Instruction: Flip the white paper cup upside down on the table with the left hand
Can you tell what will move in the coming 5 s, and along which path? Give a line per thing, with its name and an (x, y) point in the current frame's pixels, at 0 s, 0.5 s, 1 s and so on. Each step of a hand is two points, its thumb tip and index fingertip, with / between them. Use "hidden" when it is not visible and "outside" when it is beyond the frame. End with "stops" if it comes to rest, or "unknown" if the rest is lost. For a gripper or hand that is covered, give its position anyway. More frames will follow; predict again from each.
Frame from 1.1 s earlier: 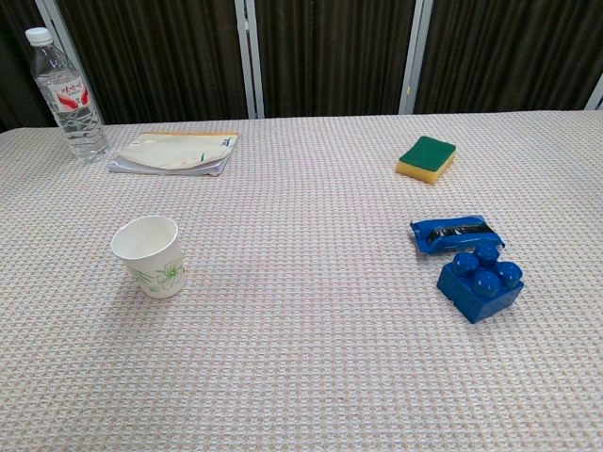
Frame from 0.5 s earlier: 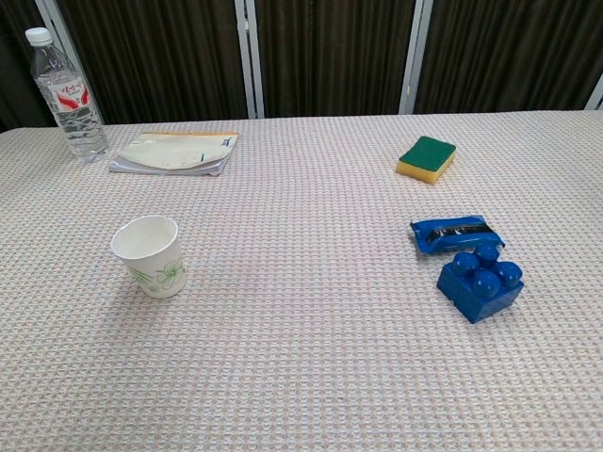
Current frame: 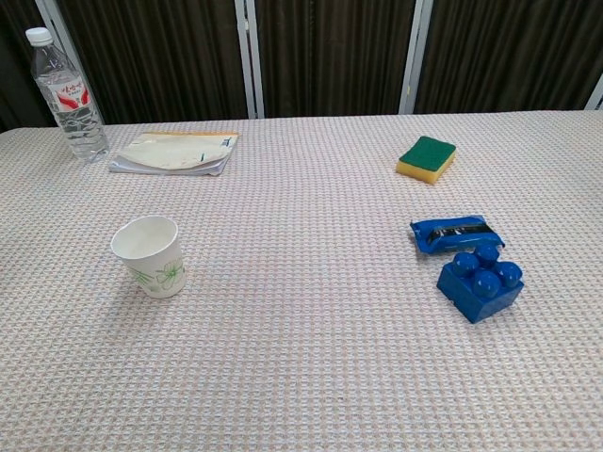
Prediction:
white paper cup with floral print: (152, 257) (152, 257) (152, 257) (167, 252) (191, 245) (147, 263) (148, 260) (159, 251) (179, 243) (212, 244) (197, 272)
left robot hand: outside (91, 267)/(133, 175) (137, 277)/(171, 200) (162, 276)/(184, 210) (187, 266)/(196, 208) (139, 287)/(160, 222) (139, 284)/(164, 218) (163, 276)/(176, 221) (190, 269)/(194, 220) (225, 271)/(222, 217) (204, 298)/(201, 233)

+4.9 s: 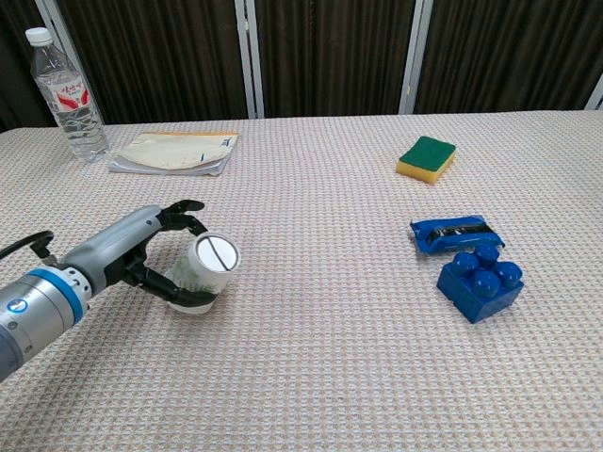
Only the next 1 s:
white paper cup with floral print: (203, 272) (172, 269) (172, 269)
left robot hand: (214, 297)/(207, 235) (165, 301)/(177, 225) (126, 273)/(131, 170)

